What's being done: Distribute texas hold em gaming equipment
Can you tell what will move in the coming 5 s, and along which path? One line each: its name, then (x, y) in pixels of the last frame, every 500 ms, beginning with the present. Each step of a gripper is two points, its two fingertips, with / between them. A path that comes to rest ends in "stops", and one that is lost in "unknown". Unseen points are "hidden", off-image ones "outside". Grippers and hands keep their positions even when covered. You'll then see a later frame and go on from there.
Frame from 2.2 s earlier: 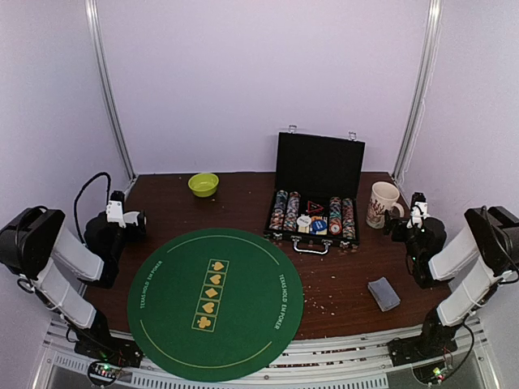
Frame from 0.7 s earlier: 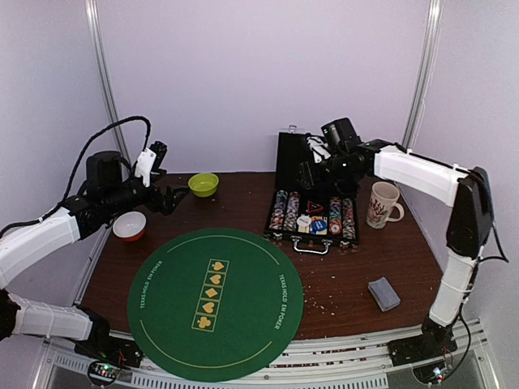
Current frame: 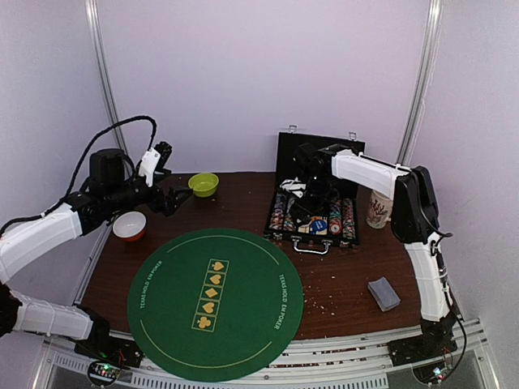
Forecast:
left gripper: (192, 191)/(173, 212) (193, 192)/(174, 213) (194, 193)/(175, 214) (195, 193)/(175, 214) (194, 193)/(175, 214) (191, 191)/(174, 212) (187, 187)/(173, 209) (187, 188)/(173, 209) (191, 195)/(177, 214) (194, 201)/(179, 218) (195, 203)/(180, 220)
right gripper: (295, 223)/(308, 222) (296, 225)/(309, 223) (297, 227)/(309, 224) (298, 226)/(310, 223) (299, 219)/(310, 217) (277, 214)/(287, 216) (238, 226)/(247, 232) (223, 228)/(231, 235) (230, 218)/(240, 224) (245, 212)/(258, 216) (296, 223)/(312, 221)

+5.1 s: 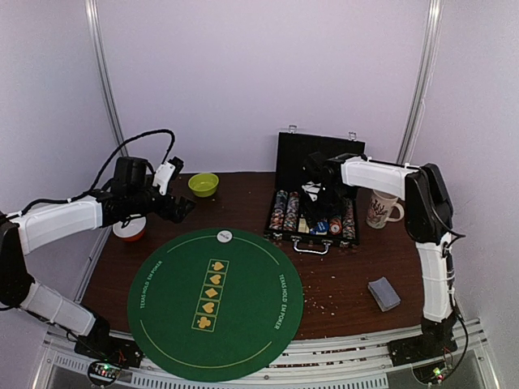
blue small blind button: (320, 226) (320, 226) (320, 226) (321, 225) hidden hidden hidden hidden hidden (286, 288) (286, 288)
left gripper: (195, 203)/(181, 220) (195, 203)/(181, 220) (195, 203)/(181, 220) (195, 202)/(180, 220) (193, 200)/(180, 218) (185, 201)/(174, 220) (182, 203)/(172, 222) (182, 205)/(171, 224) (180, 206)/(170, 224) (181, 201)/(171, 220) (189, 197)/(177, 215)
right gripper: (311, 226)/(328, 223) (313, 228)/(328, 224) (314, 229)/(328, 224) (315, 227)/(328, 223) (314, 218)/(325, 215) (309, 207)/(320, 205) (297, 247)/(308, 249) (282, 290)/(293, 295) (273, 294)/(285, 300) (292, 238)/(306, 240) (302, 222)/(319, 217)

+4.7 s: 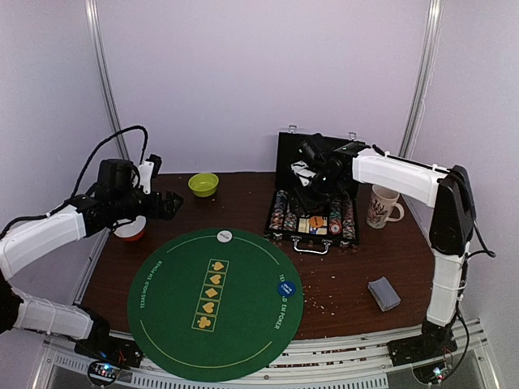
left gripper: (182, 199)/(172, 218) (192, 196)/(180, 214) (193, 197)/(180, 215) (193, 197)/(180, 215) (193, 198)/(180, 215) (193, 199)/(180, 216) (192, 199)/(179, 217) (191, 206)/(177, 223) (189, 211)/(174, 228) stops
right gripper: (303, 211)/(318, 211) (301, 228)/(319, 220) (304, 222)/(323, 216) (307, 224)/(324, 218) (309, 226)/(323, 220) (303, 226)/(316, 224) (293, 227)/(304, 231) (243, 315)/(257, 319) (213, 366)/(230, 369) (224, 374)/(241, 377) (229, 376)/(247, 378)

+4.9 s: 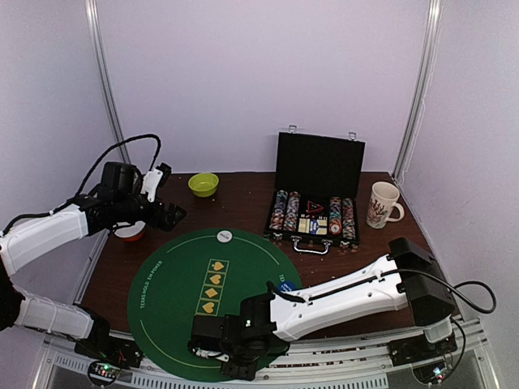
orange big blind button: hidden hidden (156, 314) (146, 309) (144, 304) (147, 302) stops
left gripper: (186, 212)/(171, 229) (186, 212)/(171, 229) (183, 211)/(167, 228) (181, 210)/(165, 227) (180, 210)/(165, 227) (179, 210)/(164, 227) (179, 209)/(164, 226) (178, 208)/(163, 225) (184, 210)/(164, 227) (202, 217)/(176, 232) (205, 219)/(178, 234)
right gripper: (229, 376)/(247, 378) (229, 374)/(247, 377) (181, 341)/(199, 349) (146, 316)/(163, 331) (142, 310)/(158, 327) (144, 309)/(160, 326) (141, 306)/(160, 322) (137, 297)/(157, 312) (231, 218)/(259, 236) (304, 199)/(320, 211) (324, 204)/(338, 213)

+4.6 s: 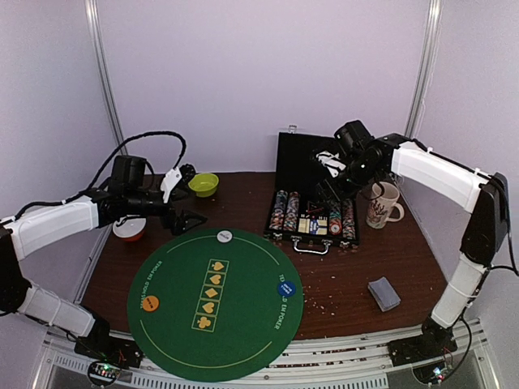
right gripper: (319, 194)/(333, 205) (325, 207)/(339, 215) (330, 220)/(344, 225) (332, 224)/(346, 228) (333, 226)/(346, 228) stops

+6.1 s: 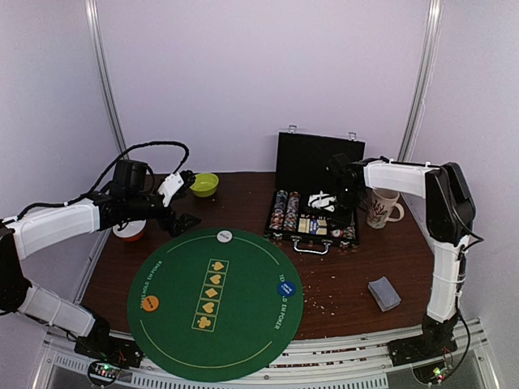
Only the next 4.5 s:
red poker chips: (336, 231) (336, 231) (336, 231) hidden hidden hidden hidden (271, 273) (264, 270) hidden
left gripper: (201, 220)/(175, 236) (201, 220)/(175, 236) (201, 220)/(175, 236) (201, 220)/(175, 236) (202, 223)/(175, 238) (206, 224)/(184, 242) (225, 224)/(227, 257) (269, 256)/(260, 286) (278, 258)/(271, 276) (279, 258)/(274, 270)
right gripper: (330, 225)/(344, 227) (336, 221)/(348, 224) (332, 230)/(345, 233) (329, 233)/(342, 235) (330, 210)/(343, 214) (324, 198)/(335, 204) (292, 230)/(301, 235) (265, 271)/(277, 274) (260, 266)/(272, 270) (261, 264)/(272, 269)

